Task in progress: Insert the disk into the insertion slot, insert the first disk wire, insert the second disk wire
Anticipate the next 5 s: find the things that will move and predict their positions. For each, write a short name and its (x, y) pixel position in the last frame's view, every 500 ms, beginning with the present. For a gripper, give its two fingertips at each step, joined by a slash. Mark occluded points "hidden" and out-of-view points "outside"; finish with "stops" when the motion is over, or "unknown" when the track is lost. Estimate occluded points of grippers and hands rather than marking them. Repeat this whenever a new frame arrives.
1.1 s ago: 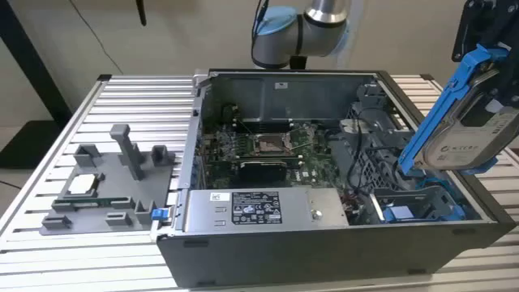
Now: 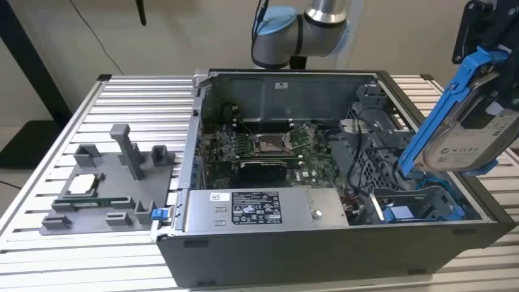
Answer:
hard disk in blue caddy: (470, 118) (468, 120) (467, 123) (466, 126) (465, 128) (460, 135) (455, 141) (451, 146) (447, 151) (443, 156) (439, 161)
gripper: (462, 119)/(462, 119) (462, 123)/(462, 123) (459, 126)/(459, 126) (459, 126)/(459, 126) (457, 129)/(457, 129) (452, 135)/(452, 135) (447, 141)/(447, 141) (443, 146)/(443, 146) (440, 150)/(440, 150) (437, 155)/(437, 155) (433, 158)/(433, 158)

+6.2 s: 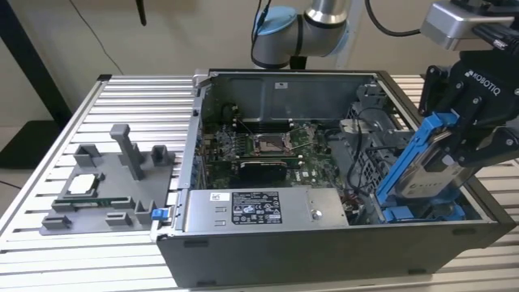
hard disk in blue caddy: (432, 167) (431, 169) (430, 170) (428, 173) (426, 176) (424, 180) (423, 184) stops
gripper: (426, 162)/(426, 162) (425, 163)/(425, 163) (423, 165)/(423, 165) (420, 167)/(420, 167) (417, 171)/(417, 171) (415, 174)/(415, 174) (415, 174)/(415, 174) (418, 170)/(418, 170) (406, 137)/(439, 189) (412, 165)/(412, 165) (413, 166)/(413, 166)

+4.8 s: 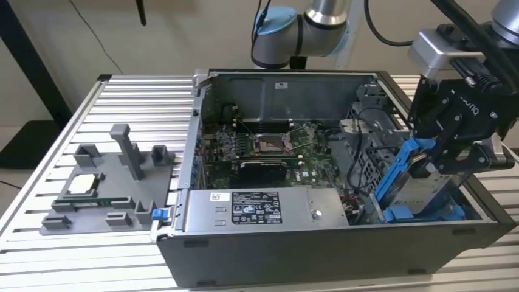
hard disk in blue caddy: (421, 183) (421, 184) (415, 192) (401, 212) (398, 216) stops
gripper: (413, 166)/(413, 166) (413, 166)/(413, 166) (405, 135)/(435, 188) (406, 132)/(437, 185) (405, 128)/(434, 181) (400, 122)/(427, 171) (397, 120)/(424, 168) (396, 121)/(422, 168) (402, 149)/(402, 149) stops

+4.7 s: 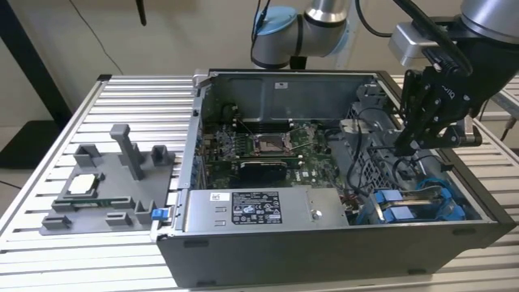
black disk cable: (384, 148) (385, 149) (386, 149) (387, 150) (388, 150) (388, 152) (389, 153) (390, 154) stops
gripper: (402, 149)/(402, 149) (402, 150)/(402, 150) (402, 149)/(402, 149) (406, 151)/(406, 151) (409, 156)/(409, 156) (413, 162)/(413, 162) (417, 170)/(417, 170) (418, 171)/(418, 171) (418, 171)/(418, 171) (419, 173)/(419, 173) (420, 175)/(420, 175)

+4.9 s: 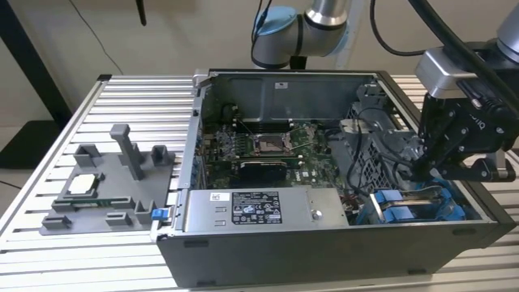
black disk cable: (392, 156) (396, 156) (399, 156) stops
gripper: (420, 175)/(420, 175) (423, 177)/(423, 177) (429, 179)/(429, 179) (436, 180)/(436, 180) (440, 180)/(440, 180) (440, 180)/(440, 180) (440, 180)/(440, 180) (440, 181)/(440, 181) (438, 182)/(438, 182) (434, 182)/(434, 182) (433, 184)/(433, 184)

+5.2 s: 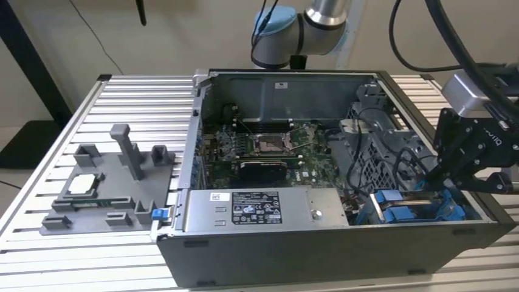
gripper: (433, 184)/(433, 184) (432, 186)/(432, 186) (432, 187)/(432, 187) (430, 187)/(430, 187) (429, 187)/(429, 187) (429, 188)/(429, 188) (427, 189)/(427, 189) (423, 180)/(434, 199) (419, 160)/(448, 211) (423, 154)/(454, 205) (427, 148)/(459, 200)

